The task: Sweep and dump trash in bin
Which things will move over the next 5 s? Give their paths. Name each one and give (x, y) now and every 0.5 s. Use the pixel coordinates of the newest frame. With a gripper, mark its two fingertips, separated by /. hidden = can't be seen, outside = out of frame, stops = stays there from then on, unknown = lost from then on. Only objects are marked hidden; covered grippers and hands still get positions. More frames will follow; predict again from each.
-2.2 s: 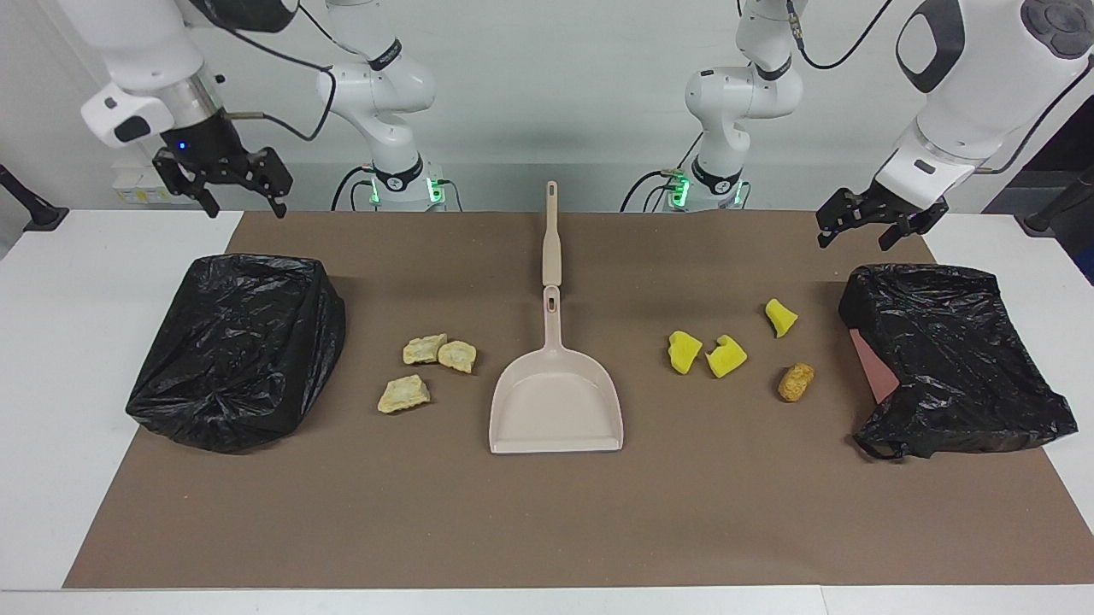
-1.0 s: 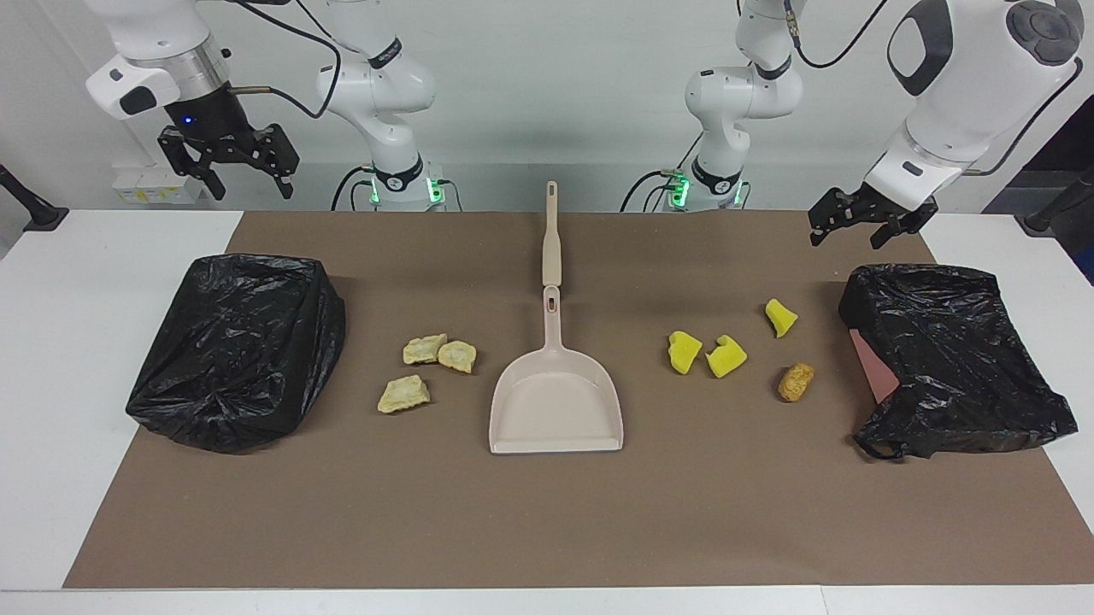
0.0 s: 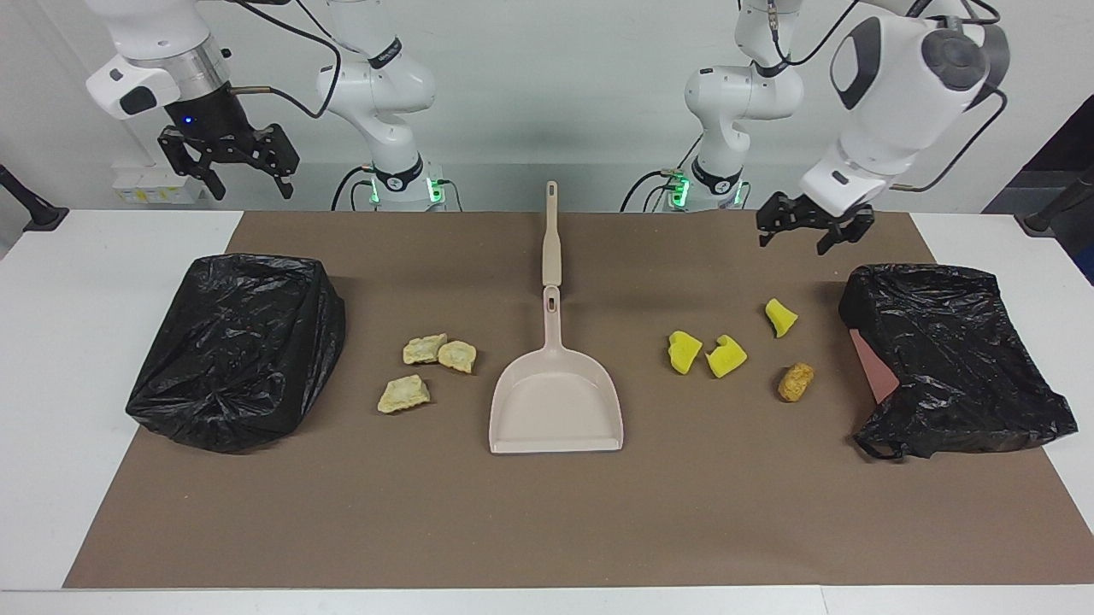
beige hand brush: (552, 244) (552, 244) (552, 244) (552, 244) (552, 244) (555, 244) (584, 245) (653, 268) (681, 268) (734, 264) (764, 275)
robot's left gripper: (722, 238)/(774, 246) (627, 234)/(673, 240) (552, 235)/(593, 238) (530, 230)/(568, 234) (532, 230)/(568, 233) (545, 227)/(556, 227) (571, 222)/(582, 221) (628, 246)/(637, 241) (670, 250)/(678, 242) (705, 250)/(712, 241) (737, 261)/(745, 253)
robot's right gripper: (223, 196)/(286, 195) (223, 196)/(286, 195) (223, 196)/(286, 195) (223, 196)/(286, 195) (223, 196)/(286, 195) (223, 196)/(286, 195) (226, 196)/(289, 195) (319, 223)/(380, 219) (433, 274)/(488, 274) (514, 307)/(563, 310) (527, 324)/(571, 327)

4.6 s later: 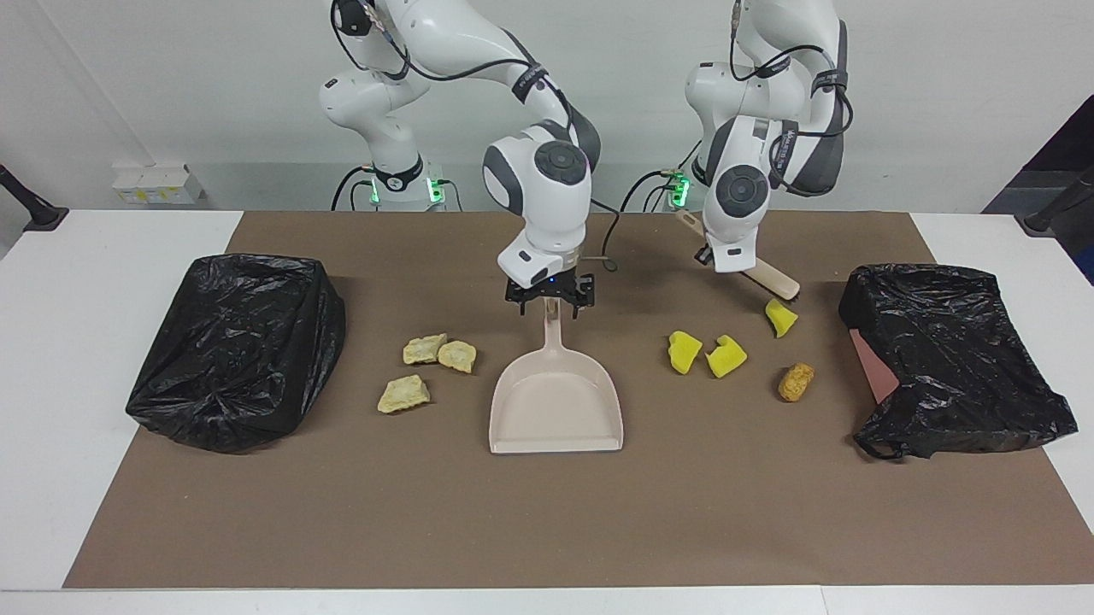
beige dustpan: (556, 391) (556, 391) (566, 393) (559, 366) (561, 349) (591, 332) stops
beige hand brush: (747, 263) (769, 278) (748, 297) (712, 304) (726, 304) (812, 327) (814, 360) (749, 359) (708, 349) (641, 324) (693, 330)
yellow sponge piece: (684, 352) (684, 352) (684, 352) (669, 352) (668, 352) (668, 352) (668, 352) (668, 352) (643, 339) (589, 317) (577, 316)
yellow sponge block: (727, 357) (727, 357) (725, 357) (687, 374) (686, 374) (686, 374) (686, 374) (686, 374) (654, 360) (588, 340) (574, 340)
yellow sponge wedge: (779, 318) (779, 318) (746, 333) (704, 350) (714, 355) (719, 357) (720, 357) (707, 349) (675, 335) (621, 310) (615, 311)
orange-brown nugget: (795, 381) (795, 381) (795, 381) (795, 381) (795, 381) (795, 381) (787, 383) (727, 376) (687, 365) (618, 344) (604, 343)
robot's left gripper: (715, 251)/(722, 243) (739, 264)/(747, 256) (718, 277)/(728, 272) (691, 281)/(701, 278) (728, 285)/(739, 282) (793, 301)/(804, 298) (797, 333)/(809, 333) (737, 328)/(750, 330) (655, 300)/(666, 302) (621, 285)/(632, 287) (684, 302)/(695, 302)
robot's right gripper: (523, 311)/(571, 314) (529, 325)/(569, 328) (544, 326)/(560, 324) (495, 314)/(508, 305) (494, 323)/(500, 310) (526, 316)/(529, 304) stops

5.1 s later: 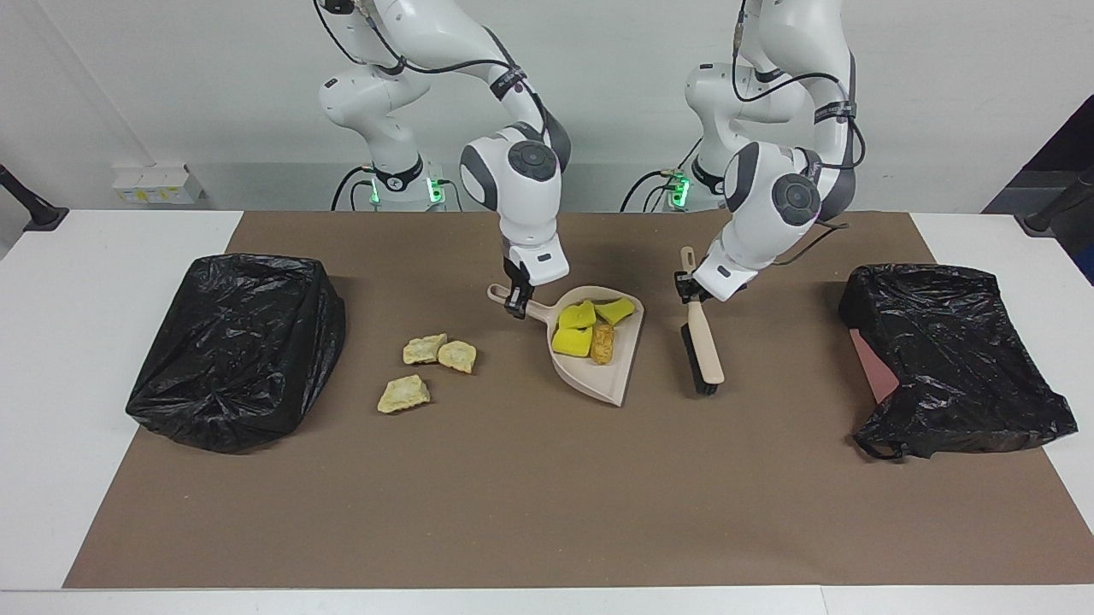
beige dustpan: (590, 338) (546, 336) (450, 329) (284, 310) (205, 292) (183, 286) (159, 285) (167, 267) (174, 257) (176, 250) (249, 274)
beige hand brush: (701, 331) (688, 323) (663, 304) (625, 274) (609, 267) stops
yellow sponge piece: (576, 316) (534, 310) (443, 301) (281, 282) (211, 277) (200, 279) (196, 290) (215, 285) (229, 287) (226, 309) (225, 311)
yellow sponge block: (573, 340) (524, 336) (428, 329) (260, 310) (208, 305) (214, 307) (222, 322) (232, 331) (209, 341) stops
yellow sponge wedge: (615, 311) (578, 307) (492, 299) (333, 282) (258, 268) (239, 263) (232, 281) (229, 283) (232, 279) (220, 285) (218, 285)
orange-brown nugget: (603, 343) (557, 341) (464, 334) (300, 316) (260, 307) (273, 314) (282, 315) (284, 314) (284, 314) (284, 314) hidden
robot's left gripper: (686, 302)/(697, 302) (662, 291)/(673, 290) (618, 256)/(629, 254) (596, 245)/(606, 244) (592, 257)/(631, 250) (647, 290)/(689, 283) (721, 286)/(768, 282) (795, 277)/(845, 277) (842, 255)/(899, 253) (838, 236)/(896, 234) (837, 234)/(894, 232)
robot's right gripper: (519, 317)/(525, 306) (443, 299)/(453, 288) (264, 281)/(277, 269) (109, 254)/(124, 242) (88, 270)/(93, 256) (81, 276)/(81, 260) (54, 263)/(56, 246) (76, 225)/(82, 209) (73, 209)/(80, 192) (82, 197)/(91, 182) (184, 219)/(199, 209)

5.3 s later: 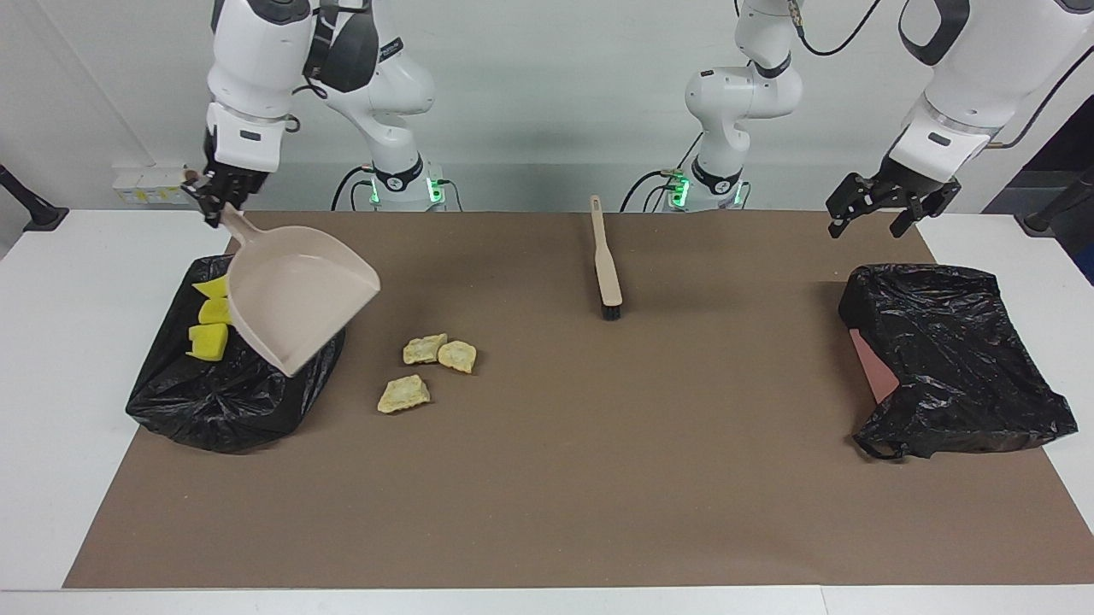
beige dustpan: (294, 289) (400, 319) (566, 396) (614, 427) stops
beige hand brush: (605, 266) (605, 266) (605, 266) hidden hidden hidden (605, 266) (605, 266) (605, 266) (608, 265) (566, 270)
robot's left gripper: (837, 232)/(894, 231) (835, 229)/(892, 229) (833, 228)/(891, 229) (831, 226)/(889, 227) (830, 226)/(887, 227) (831, 226)/(889, 227) (830, 226)/(888, 227) (829, 237)/(887, 239) (788, 270)/(846, 275) (713, 309)/(768, 311) (639, 339)/(688, 339)
robot's right gripper: (266, 233)/(284, 226) (435, 276)/(453, 273) (545, 321)/(562, 320) (593, 357)/(609, 356) (583, 360)/(617, 358) (571, 315)/(619, 312) (582, 251)/(624, 244) (570, 234)/(608, 228) (578, 230)/(613, 222) (589, 232)/(600, 230) (554, 233)/(566, 231)

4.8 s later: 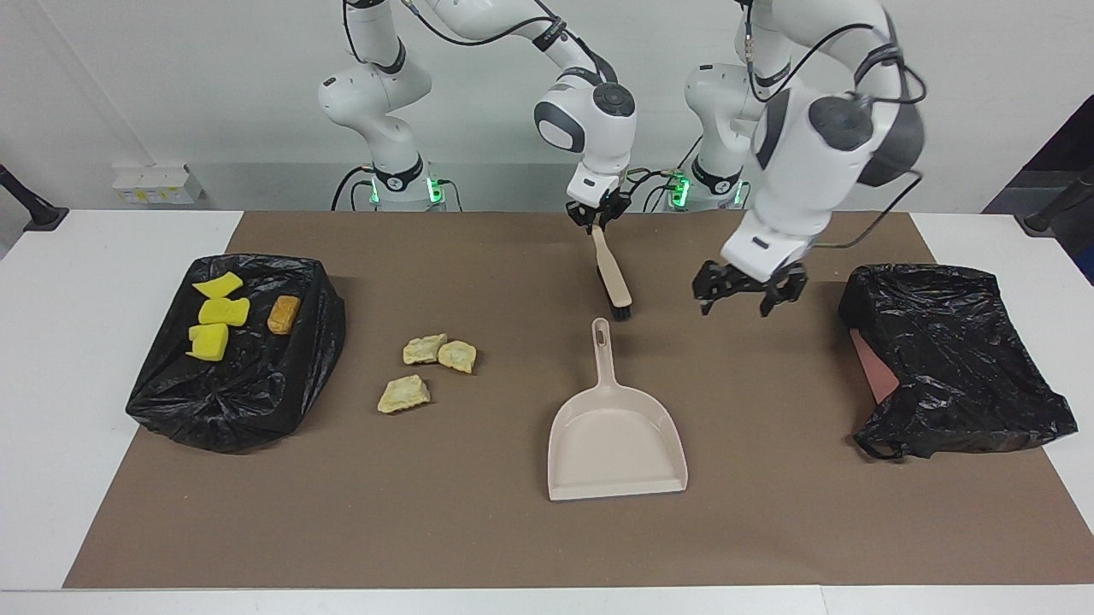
beige dustpan: (615, 434) (615, 434) (615, 434) (615, 434) (615, 435) (644, 418) (676, 396) (684, 346) (634, 328) (609, 327) (590, 328)
beige hand brush: (610, 265) (516, 277) (408, 319) (357, 342) (367, 355) (430, 342) (412, 320) (434, 325) (462, 334) (519, 320) (570, 304)
pale bread piece: (424, 349) (424, 349) (424, 349) (424, 349) (424, 349) (458, 331) (465, 326) (466, 326) (482, 325) (521, 311) (556, 300)
small bread piece: (456, 355) (456, 355) (456, 355) (456, 355) (456, 355) (488, 343) (496, 340) (496, 340) (505, 335) (549, 320) (588, 307)
large bread piece: (403, 395) (403, 395) (403, 395) (403, 395) (405, 395) (461, 371) (473, 366) (475, 365) (491, 364) (549, 350) (601, 338)
robot's left gripper: (663, 329)/(714, 329) (618, 343)/(667, 343) (580, 352)/(628, 351) (579, 358)/(614, 357) (602, 353)/(618, 353) (656, 323)/(673, 326) (727, 309)/(743, 318) (753, 298)/(763, 311) (705, 294)/(711, 307) (668, 298)/(673, 310) (658, 301)/(664, 313)
robot's right gripper: (584, 235)/(595, 233) (504, 232)/(517, 231) (399, 273)/(413, 274) (343, 303)/(358, 303) (399, 307)/(412, 306) (427, 287)/(440, 287) (404, 264)/(417, 265) (427, 282)/(440, 283) (452, 294)/(464, 294) (497, 281)/(509, 280) (555, 259)/(567, 256)

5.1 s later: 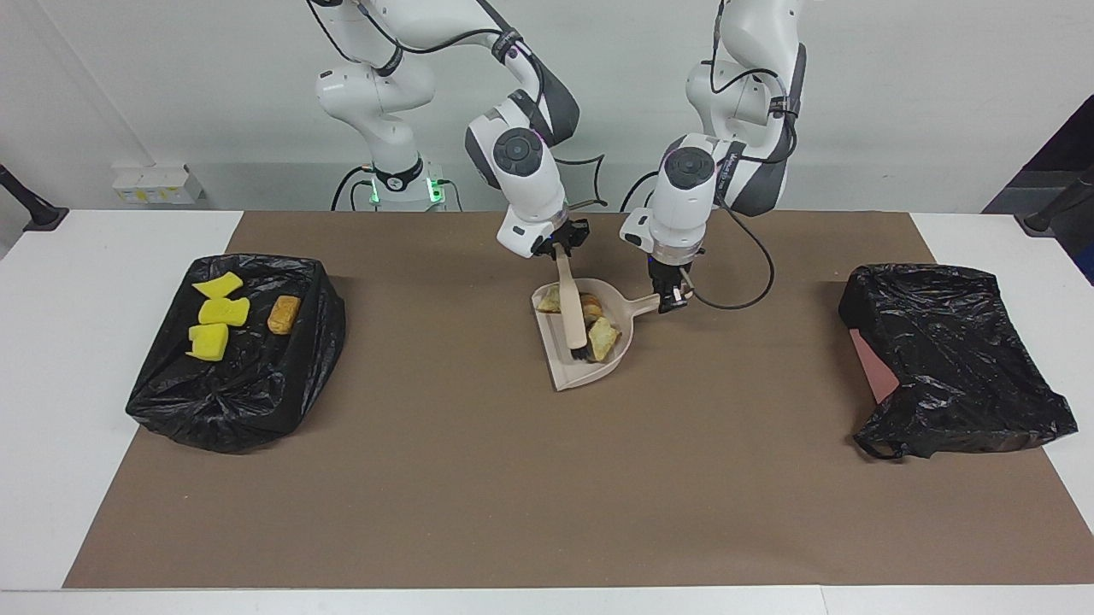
beige dustpan: (590, 328) (597, 331) (632, 336) (683, 326) (739, 315) (861, 293) (943, 287) (983, 303) (1010, 311) (1045, 291) (1051, 289)
beige hand brush: (571, 302) (556, 290) (529, 264) (554, 264) stops
pale bread piece: (556, 301) (565, 303) (598, 304) (644, 292) (698, 279) (814, 258) (890, 254) (922, 270) (909, 292) (880, 292) (880, 292)
small bread piece: (588, 307) (596, 310) (629, 315) (676, 306) (732, 295) (850, 274) (929, 267) (963, 280) (949, 299) (908, 306) (908, 306)
large bread piece: (602, 338) (610, 341) (648, 347) (700, 340) (755, 330) (876, 306) (958, 298) (984, 313) (942, 333) (896, 331) (896, 331)
robot's left gripper: (658, 301)/(664, 313) (676, 308)/(682, 321) (718, 312)/(725, 325) (773, 298)/(780, 313) (852, 288)/(861, 303) (948, 265)/(958, 279) (1044, 249)/(1057, 263) outside outside outside outside
robot's right gripper: (555, 257)/(567, 254) (517, 224)/(530, 223) (525, 215)/(537, 215) (546, 224)/(557, 224) (546, 230)/(568, 229) (537, 250)/(579, 249) (505, 274)/(552, 275) (473, 272)/(524, 275) (428, 257)/(484, 259) (346, 231)/(405, 237) (246, 197)/(309, 203)

